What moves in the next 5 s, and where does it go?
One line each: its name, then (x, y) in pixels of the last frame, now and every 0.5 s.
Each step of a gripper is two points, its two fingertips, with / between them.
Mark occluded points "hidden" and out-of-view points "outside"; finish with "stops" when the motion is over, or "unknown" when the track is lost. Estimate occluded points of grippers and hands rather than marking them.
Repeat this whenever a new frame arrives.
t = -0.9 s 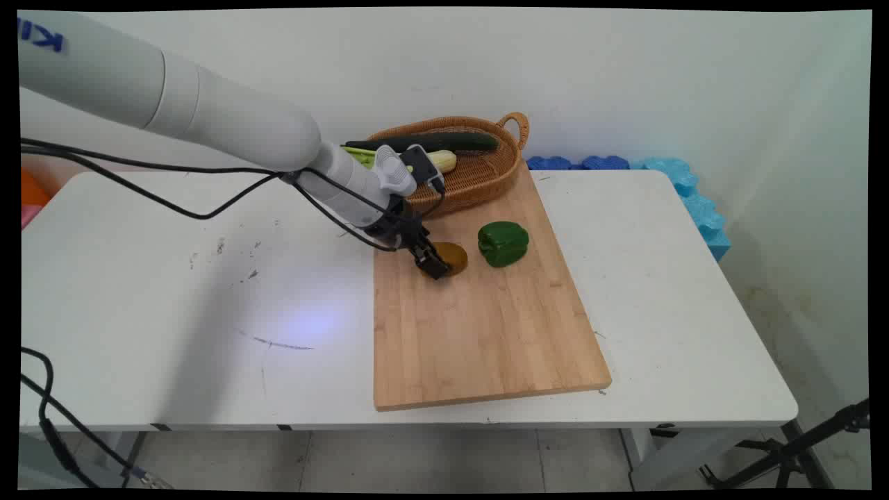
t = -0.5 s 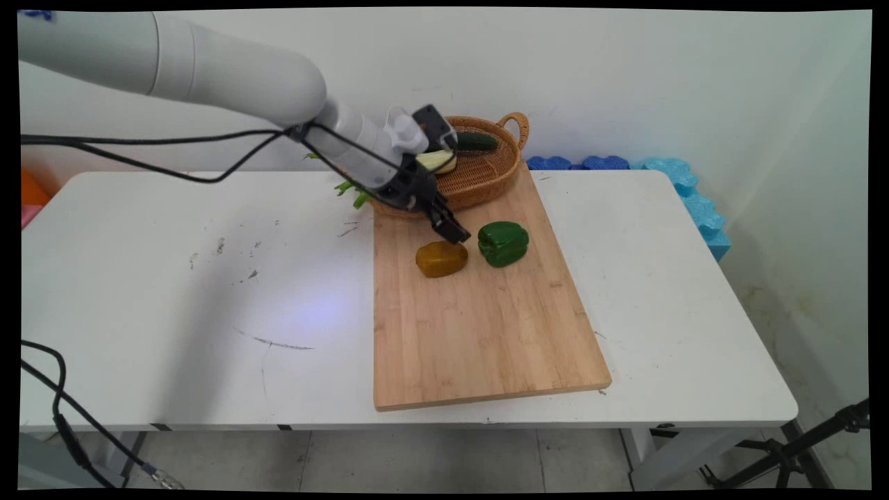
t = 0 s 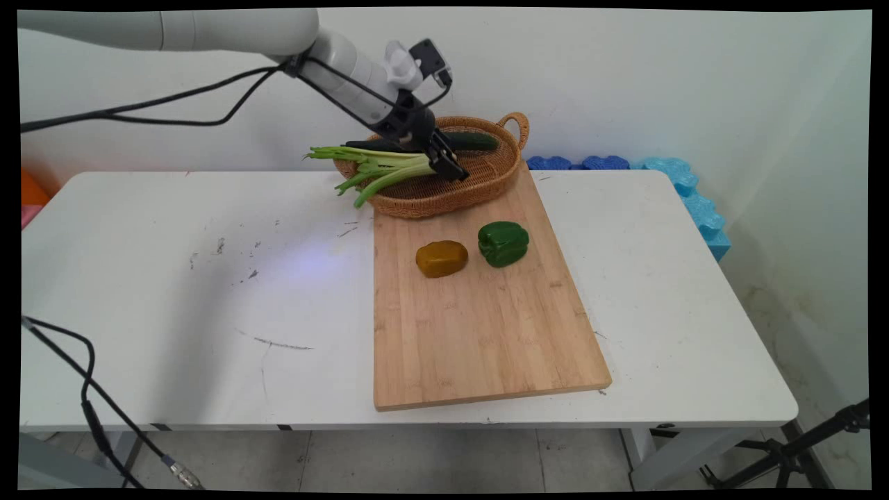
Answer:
long dark green cucumber: (424, 142) (424, 142) (424, 142) (424, 142) (424, 142) (424, 142) (425, 141) (427, 132) (423, 123) (417, 121) (414, 134)
robot gripper: (456, 181)/(468, 175) (447, 159)/(461, 152) (442, 151)/(453, 146) (432, 150)/(441, 143) (429, 152)/(435, 142) (424, 154)/(430, 142) (425, 150)/(429, 140) (428, 141)/(434, 131) (426, 133)/(434, 123) (418, 132)/(428, 122) (419, 145)/(429, 134)

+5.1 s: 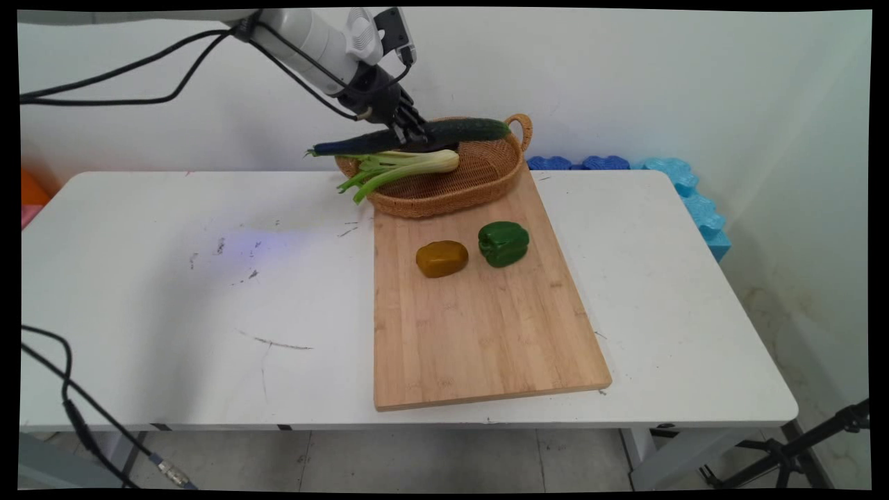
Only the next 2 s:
long dark green cucumber: (414, 136) (423, 181) (435, 235) (449, 287) (459, 308)
robot gripper: (420, 147)/(429, 136) (429, 194)/(437, 181) (443, 247)/(453, 235) (460, 299)/(468, 287) (469, 321)/(476, 308)

